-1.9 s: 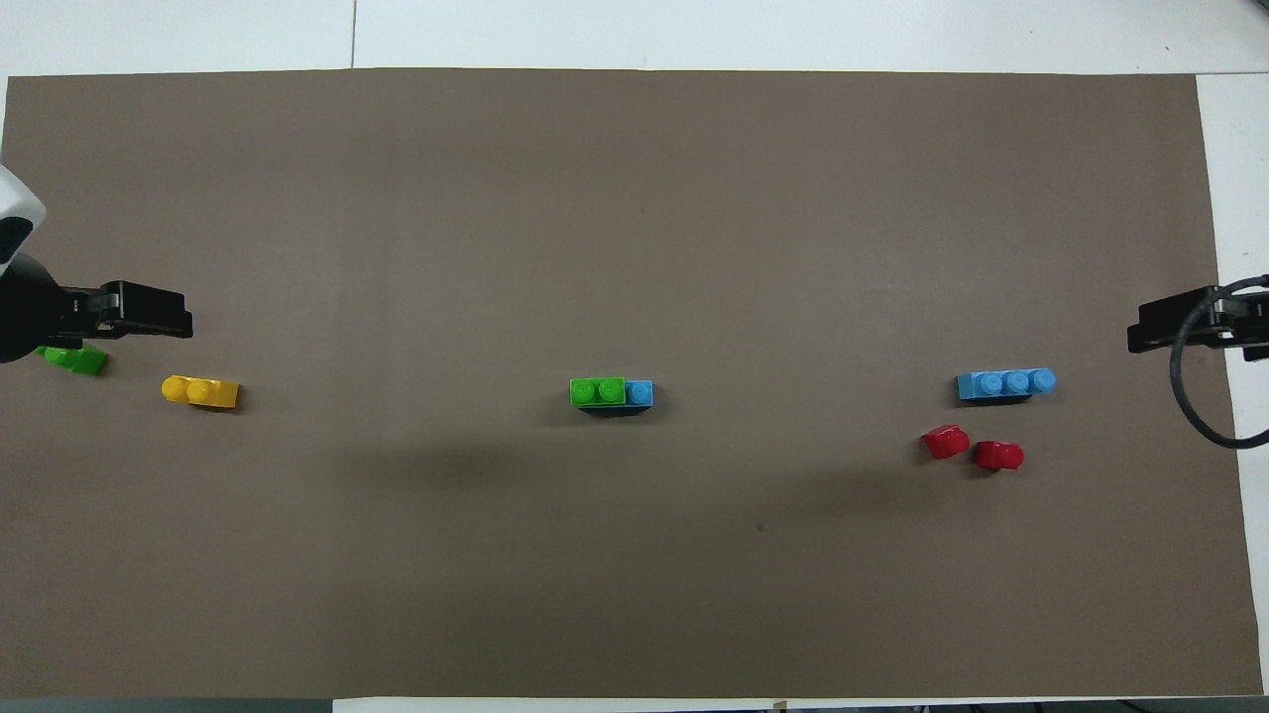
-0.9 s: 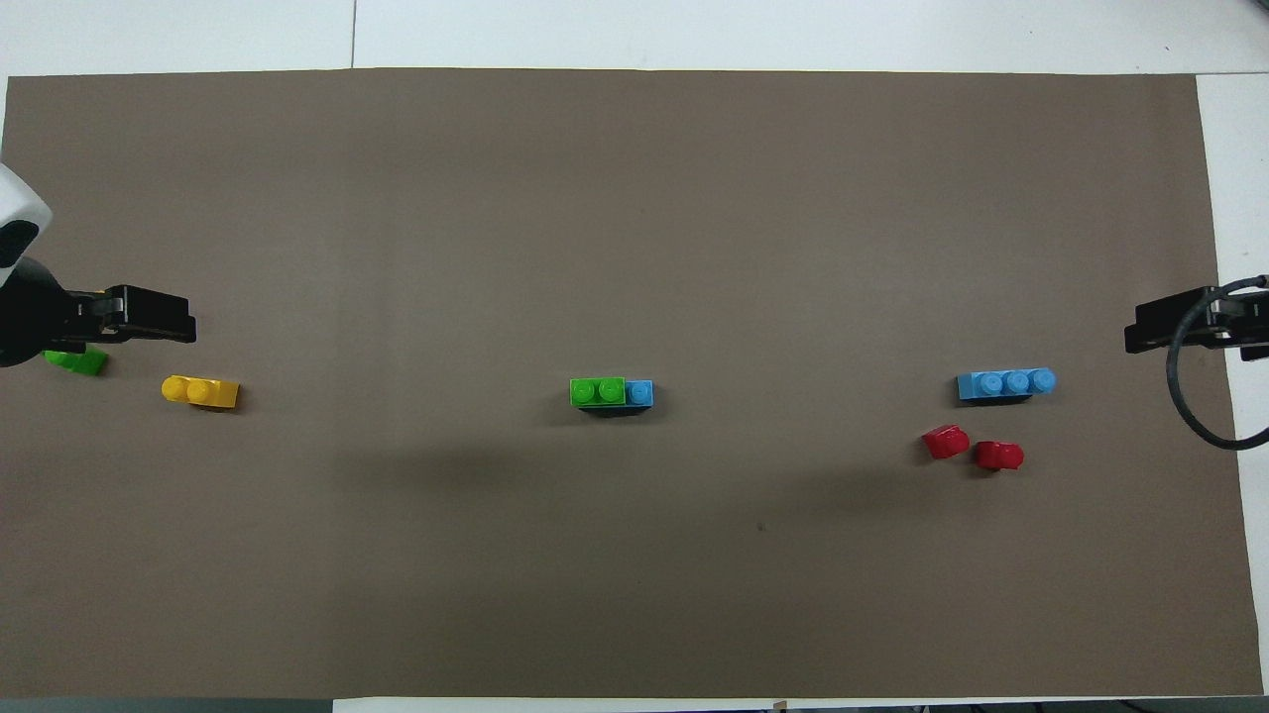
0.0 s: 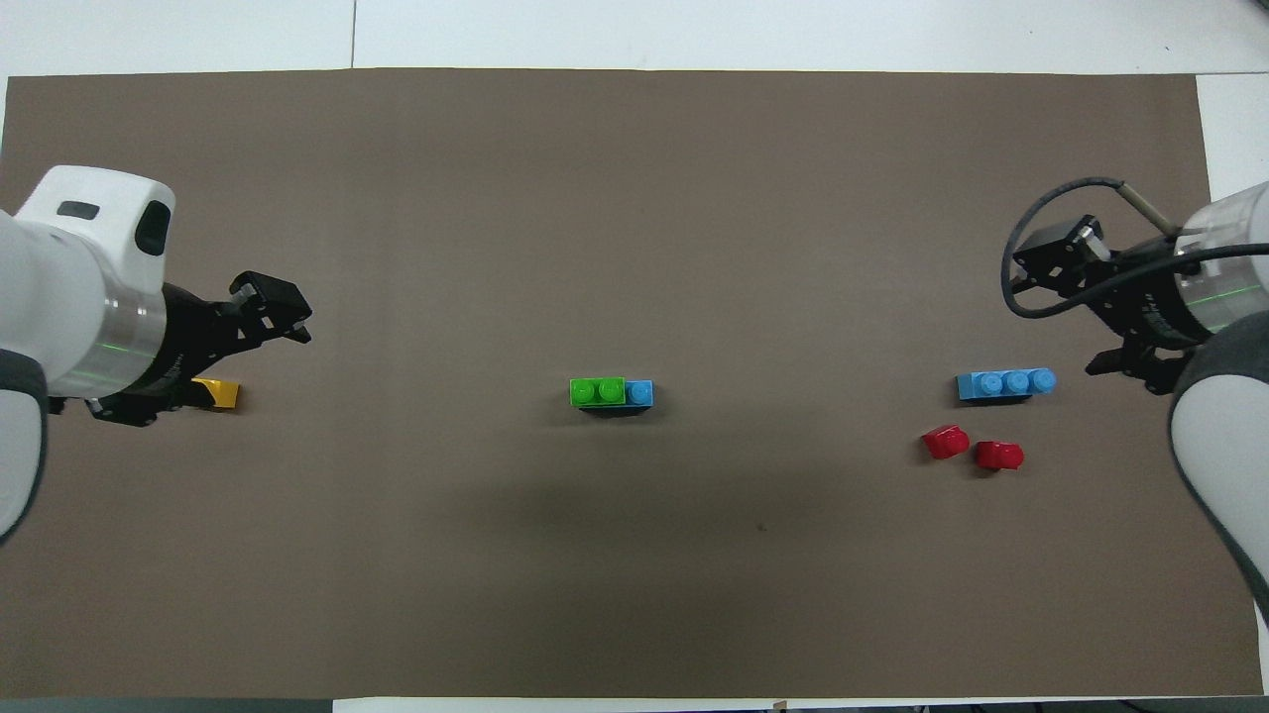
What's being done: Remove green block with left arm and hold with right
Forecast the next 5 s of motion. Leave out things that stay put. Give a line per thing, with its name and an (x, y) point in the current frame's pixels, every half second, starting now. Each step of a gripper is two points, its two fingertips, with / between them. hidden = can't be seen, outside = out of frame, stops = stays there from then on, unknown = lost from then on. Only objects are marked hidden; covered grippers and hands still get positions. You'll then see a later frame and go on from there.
robot's left gripper: (294, 330)/(205, 390) (398, 345)/(353, 436) (469, 363)/(455, 456) (532, 354)/(537, 438) (551, 348)/(563, 427) (558, 343)/(572, 419) (571, 351)/(586, 423) stops
robot's right gripper: (1090, 360)/(1014, 287) (935, 370)/(905, 280) (837, 388)/(821, 303) (756, 417)/(746, 338) (711, 416)/(705, 338) (679, 424)/(674, 350) (661, 431)/(656, 361) (645, 434)/(641, 364) (643, 429)/(640, 360) (641, 417)/(638, 370) (640, 404)/(639, 379)

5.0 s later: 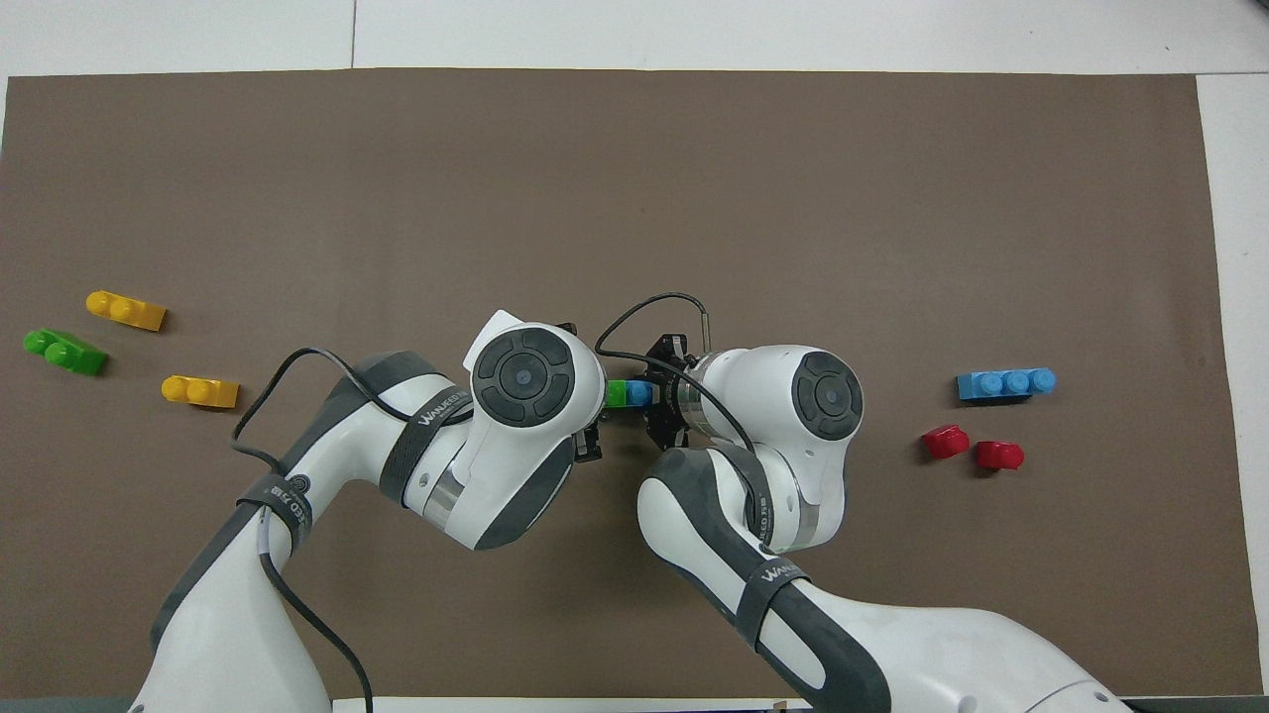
green block: (599, 394) (601, 392) (600, 390) (589, 389) (534, 368) (446, 336) (382, 323) (325, 315) (268, 307) (237, 300) (236, 295)
blue block: (613, 396) (615, 394) (617, 391) (618, 376) (676, 333) (780, 288) (837, 295) (865, 312) (892, 330) (906, 339) (906, 339)
robot's left gripper: (572, 356)/(587, 427) (575, 371)/(583, 410) (576, 376)/(580, 402) (571, 372)/(575, 399) (522, 357)/(525, 386) (385, 311)/(384, 339) (251, 302)/(244, 329) (214, 292)/(207, 318) (222, 283)/(213, 307) (223, 274)/(213, 297) (229, 263)/(205, 306)
robot's right gripper: (640, 404)/(639, 379) (641, 403)/(641, 378) (641, 403)/(641, 378) (640, 400)/(640, 374) (673, 337)/(674, 310) (845, 297)/(841, 269) (936, 304)/(932, 277) (925, 324)/(920, 299) (927, 341)/(923, 316) (925, 346)/(921, 319) (973, 334)/(961, 260)

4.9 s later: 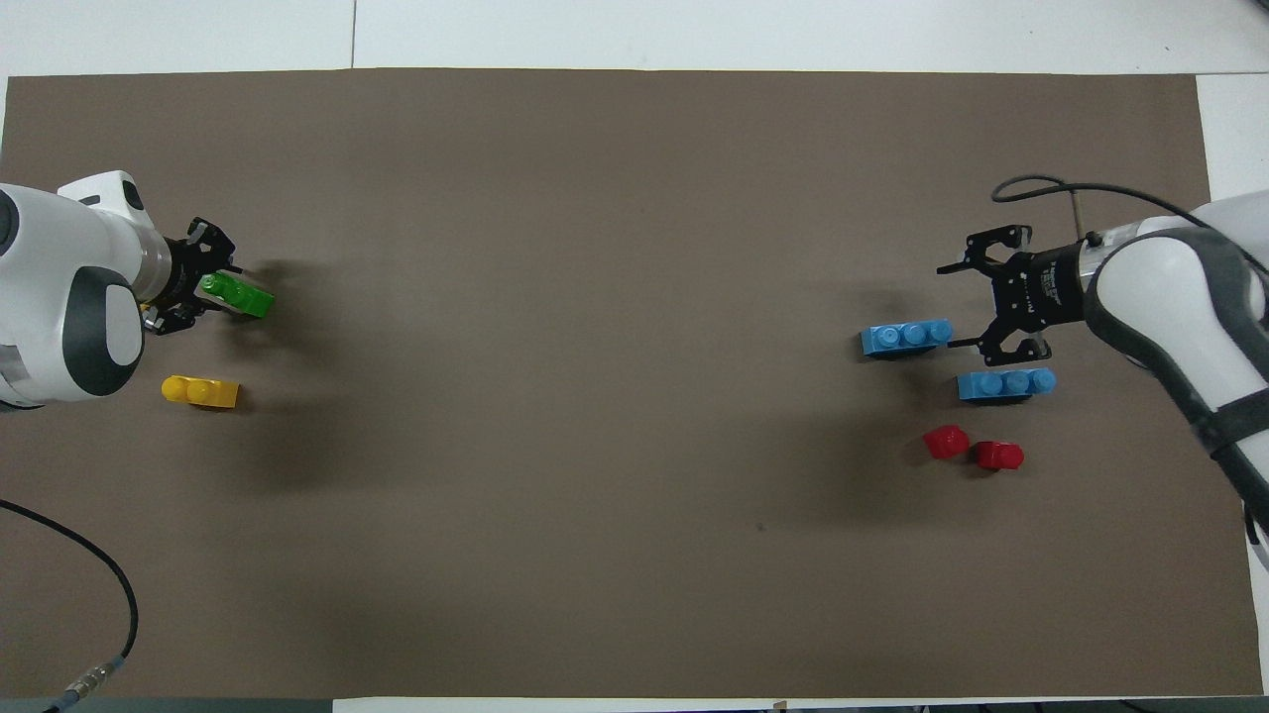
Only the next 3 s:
robot's left gripper: (227, 270)/(210, 301) (215, 233)/(181, 295) (206, 243)/(143, 297) (161, 293)/(64, 321) (140, 359)/(25, 373) (152, 366)/(41, 375) (158, 365)/(48, 373)
robot's right gripper: (947, 341)/(937, 275) (1052, 331)/(1022, 247) (1170, 328)/(1084, 290) (1207, 320)/(1108, 321) (1220, 320)/(1118, 322) (1209, 335)/(1107, 339) (1217, 340)/(1114, 344)

